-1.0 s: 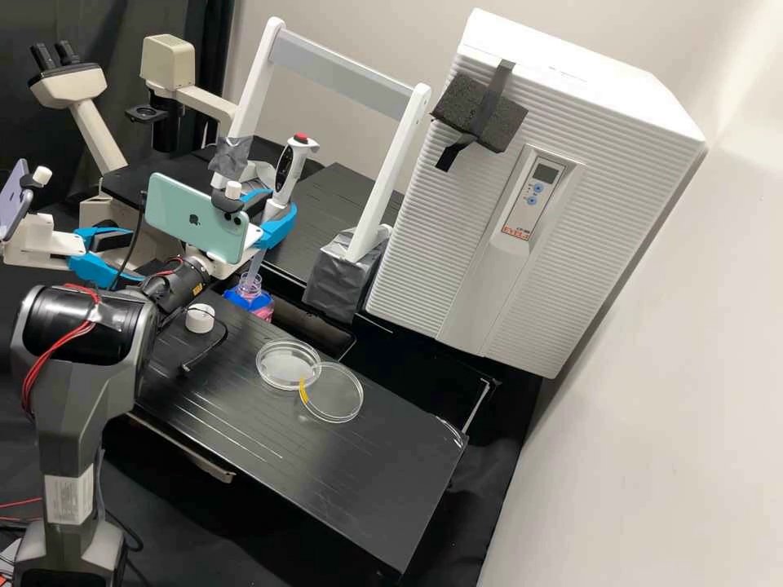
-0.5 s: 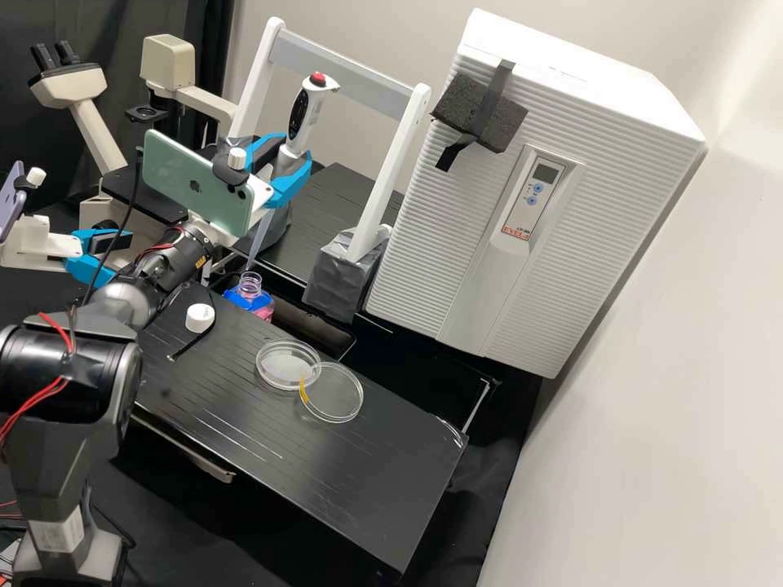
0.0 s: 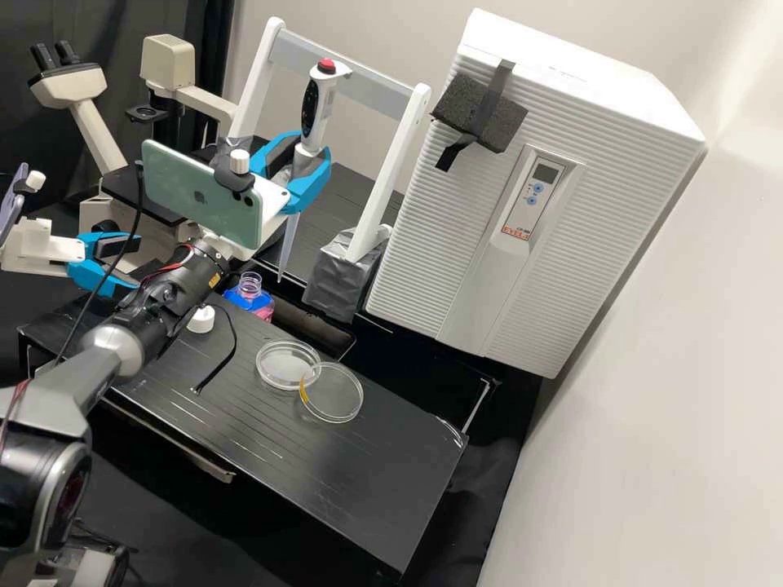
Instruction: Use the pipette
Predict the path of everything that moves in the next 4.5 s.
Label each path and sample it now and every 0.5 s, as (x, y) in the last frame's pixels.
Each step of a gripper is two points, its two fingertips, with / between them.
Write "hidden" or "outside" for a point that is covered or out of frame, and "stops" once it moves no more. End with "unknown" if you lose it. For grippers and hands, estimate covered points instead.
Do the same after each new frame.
white pipette with red button: (307, 159) (313, 183) (319, 206) (319, 186) (315, 132) (311, 89) (309, 110) (313, 114) (306, 125) (300, 127)
robot's left gripper: (130, 288)/(129, 242) (124, 299)/(136, 246) (121, 305)/(140, 251) (120, 302)/(139, 248) (129, 235)/(136, 194) (135, 210)/(137, 174) (132, 162)/(130, 128) (121, 126)/(116, 90) (121, 128)/(116, 92) (122, 133)/(117, 98)
robot's right gripper: (324, 155)/(298, 142) (333, 189)/(308, 176) (337, 207)/(312, 195) (339, 209)/(314, 197) (331, 153)/(306, 141) (323, 83)/(297, 73) (334, 101)/(309, 90) (336, 107)/(313, 97) (323, 109)/(299, 100) (325, 118)/(302, 109)

